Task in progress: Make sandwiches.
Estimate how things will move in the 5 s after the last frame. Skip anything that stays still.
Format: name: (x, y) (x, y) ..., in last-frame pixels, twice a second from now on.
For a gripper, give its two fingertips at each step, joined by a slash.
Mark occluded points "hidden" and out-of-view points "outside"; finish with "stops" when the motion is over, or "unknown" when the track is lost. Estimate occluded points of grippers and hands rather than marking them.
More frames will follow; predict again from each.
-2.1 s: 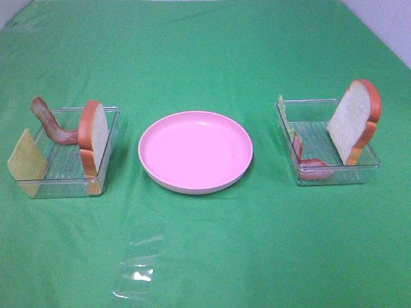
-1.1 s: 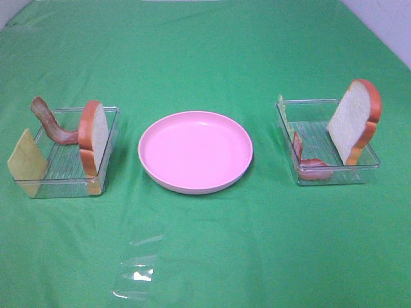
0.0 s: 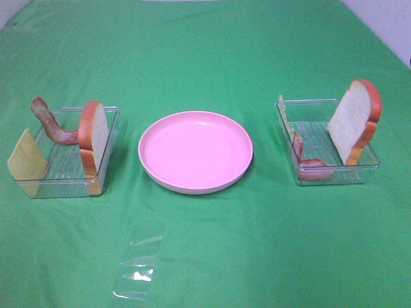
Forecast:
white bread slice: (354, 122) (354, 122) (354, 122) (354, 121) (332, 106) (278, 72) (220, 76) (185, 120) (188, 132) (195, 136) (205, 150)
right gripper: outside (361, 96)/(410, 97) (336, 108)/(389, 110) (349, 109)/(375, 108) (336, 92)/(349, 91) (285, 55)/(301, 55) (227, 59)/(244, 61) (189, 106)/(205, 107) (184, 117)/(212, 119) (182, 114)/(231, 118) (220, 82)/(274, 72)

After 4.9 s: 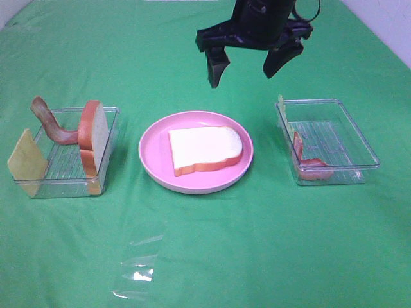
pale green lettuce leaf: (286, 119) (286, 119) (286, 119) (286, 119) (287, 119) (288, 95) (281, 59) (231, 83) (167, 114) (162, 129) (188, 139)
right gripper: (214, 87)/(268, 78) (257, 47)/(314, 32) (259, 87)/(311, 77) (263, 115)/(301, 109) (278, 118)/(291, 116) (289, 89)/(295, 87) (286, 51)/(292, 49) (234, 75)/(241, 72) (171, 105)/(178, 101) (164, 122)/(171, 118) (198, 129)/(204, 126)

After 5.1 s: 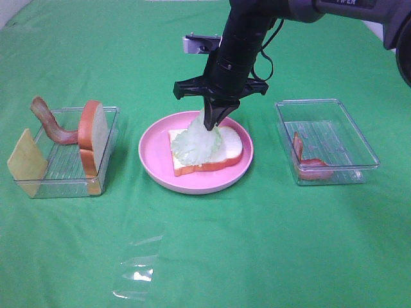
pale green lettuce leaf: (196, 141) (201, 145) stops
right gripper: (208, 130)/(215, 127) (199, 122)/(235, 114) (210, 70)/(264, 55) (265, 36)/(328, 21) (313, 80)/(381, 68) (310, 104)/(377, 95) (295, 118)/(358, 111) (282, 137)/(340, 131) (276, 151)/(332, 144) (279, 154)/(329, 148) (297, 152)/(311, 150)

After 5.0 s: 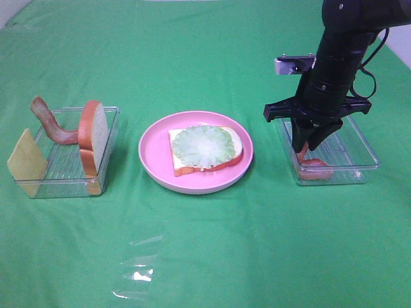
bacon strip: (310, 162) (311, 162) (316, 147) (326, 93) (295, 80) (223, 99) (196, 117) (198, 126) (201, 136) (208, 142) (208, 142)
right gripper: (297, 152)/(311, 150) (302, 154)/(310, 152) (311, 135)/(317, 133) (328, 80)/(333, 79) (299, 65)/(304, 64) (224, 85)/(230, 84) (199, 104)/(205, 102) (207, 115)/(213, 113) (214, 126)/(221, 123) (206, 121)/(245, 103) (205, 101)/(261, 76)

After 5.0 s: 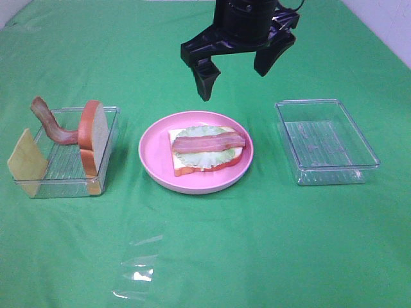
right gripper: (205, 101)/(261, 76) (301, 176)/(365, 134) outside outside outside outside outside outside outside outside outside

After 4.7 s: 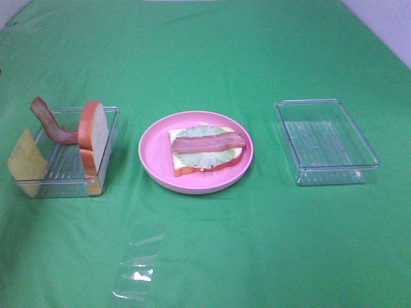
bacon strip: (53, 125) (53, 125) (53, 125) (53, 125) (54, 126) (59, 104) (98, 31) (179, 73) (246, 111) (222, 128) (204, 142)
left gripper: outside outside outside (24, 114)/(49, 109) (43, 108)/(47, 106) (47, 83)/(51, 81) (91, 6)/(96, 4) (170, 48)/(175, 46) (234, 88)/(240, 85) (196, 110)/(218, 110) (162, 125)/(209, 126)

